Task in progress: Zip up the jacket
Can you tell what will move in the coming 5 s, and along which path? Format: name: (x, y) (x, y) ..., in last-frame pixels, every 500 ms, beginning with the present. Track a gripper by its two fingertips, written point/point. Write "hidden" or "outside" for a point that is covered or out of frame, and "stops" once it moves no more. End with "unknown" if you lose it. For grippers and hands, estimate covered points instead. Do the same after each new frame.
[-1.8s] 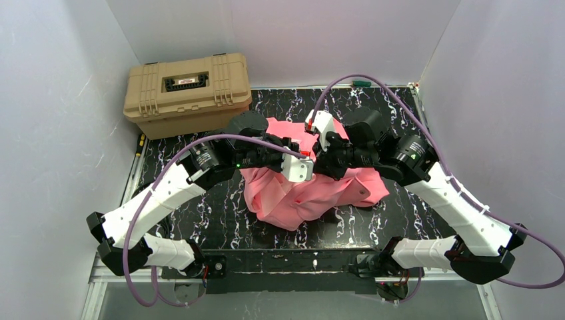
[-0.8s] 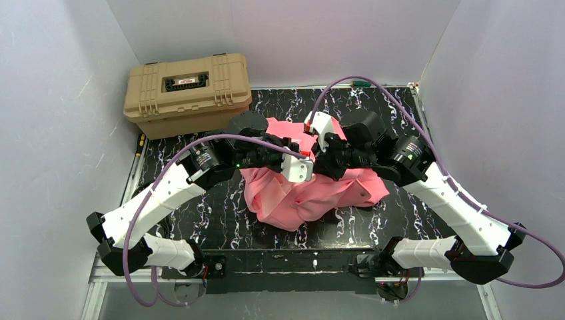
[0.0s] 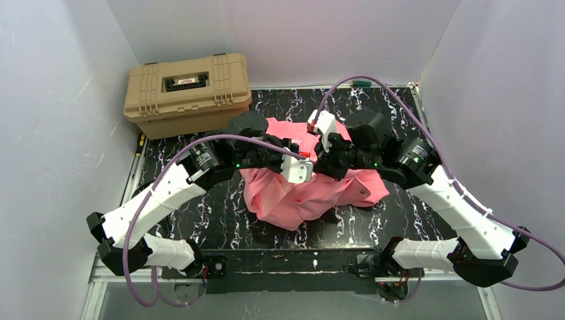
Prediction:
robot's left gripper: (296, 146)/(295, 150) (296, 146)/(295, 150) (296, 147)/(295, 150) (296, 147)/(295, 150) (296, 147)/(295, 150) (296, 147)/(295, 150) (296, 147)/(296, 151) (296, 148)/(295, 152) (295, 152)/(294, 156) (293, 157)/(292, 160) (293, 158)/(292, 162)

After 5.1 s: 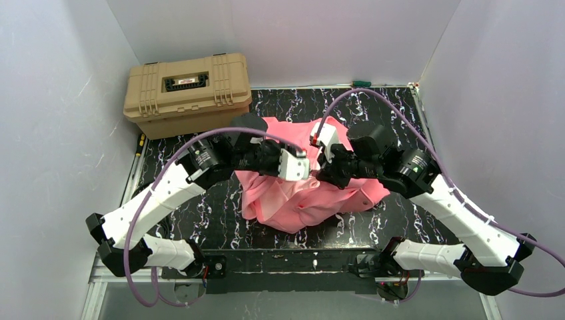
robot's left gripper: (292, 156)/(292, 161) (292, 177)/(294, 182) (298, 176)/(299, 181) (290, 182)/(291, 187) (294, 171)/(299, 178) (296, 178)/(301, 185) (279, 209)/(274, 224) (284, 222)/(284, 223) (284, 189)/(276, 208) (282, 235)/(259, 258) (300, 226)/(284, 253)
robot's right gripper: (316, 176)/(316, 176) (309, 174)/(309, 174) (304, 178)/(304, 178) (309, 168)/(309, 168) (312, 163)/(312, 163) (310, 163)/(310, 163) (318, 168)/(318, 168) (327, 171)/(327, 171) (330, 172)/(330, 172) (327, 174)/(327, 174) (324, 174)/(324, 174)

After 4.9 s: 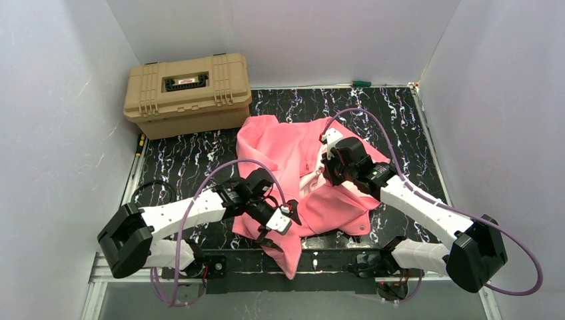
pink jacket: (303, 181) (303, 181) (303, 180) (309, 160) stops
robot's left gripper: (300, 226)/(284, 252) (299, 234)/(286, 254) (287, 232)/(286, 233) (290, 180)/(286, 192) (290, 216)/(279, 229) (288, 226)/(275, 237) stops
robot's right gripper: (324, 174)/(324, 174) (324, 174)/(324, 174) (326, 171)/(326, 171) (332, 161)/(332, 161) stops

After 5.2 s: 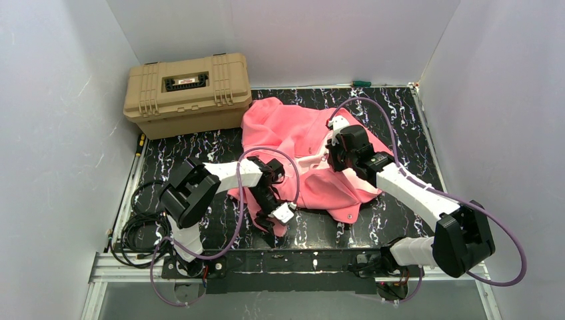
robot's left gripper: (286, 224)/(274, 235) (289, 222)/(276, 233) (288, 223)/(278, 232) (284, 226)/(282, 228) (288, 160)/(288, 162) (288, 134)/(288, 136) (293, 130)/(294, 132) (297, 142)/(297, 144) stops
robot's right gripper: (329, 160)/(329, 160) (328, 160)/(328, 160) (329, 160)/(329, 160) (329, 162)/(329, 162) (330, 153)/(330, 153) (315, 150)/(315, 150) (312, 154)/(312, 154) (308, 158)/(308, 158) stops

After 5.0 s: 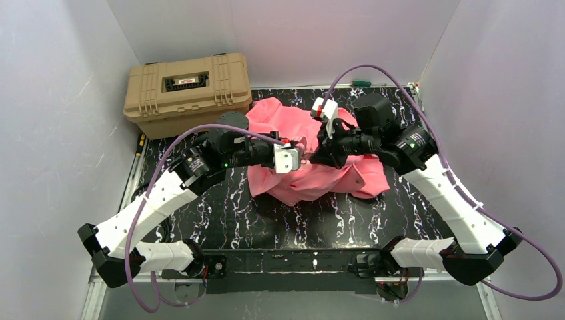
robot's right gripper: (310, 159)/(310, 159) (310, 158)/(310, 158) (311, 164)/(311, 164) (309, 163)/(309, 163) (308, 163)/(308, 163) (309, 159)/(309, 159) (309, 160)/(309, 160) (306, 163)/(306, 163) (308, 164)/(308, 164) (309, 164)/(309, 164) (309, 172)/(309, 172)

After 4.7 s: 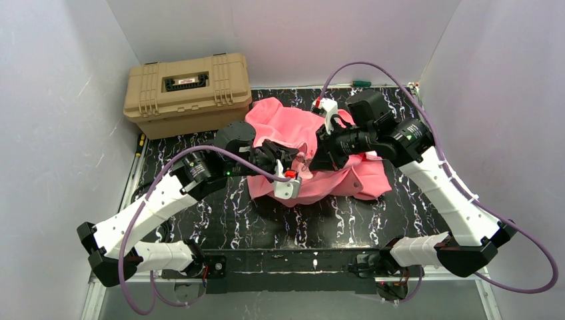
robot's right gripper: (309, 167)/(309, 167) (308, 174)/(308, 174) (308, 178)/(308, 178) (308, 179)/(308, 179) (305, 176)/(305, 176) stops

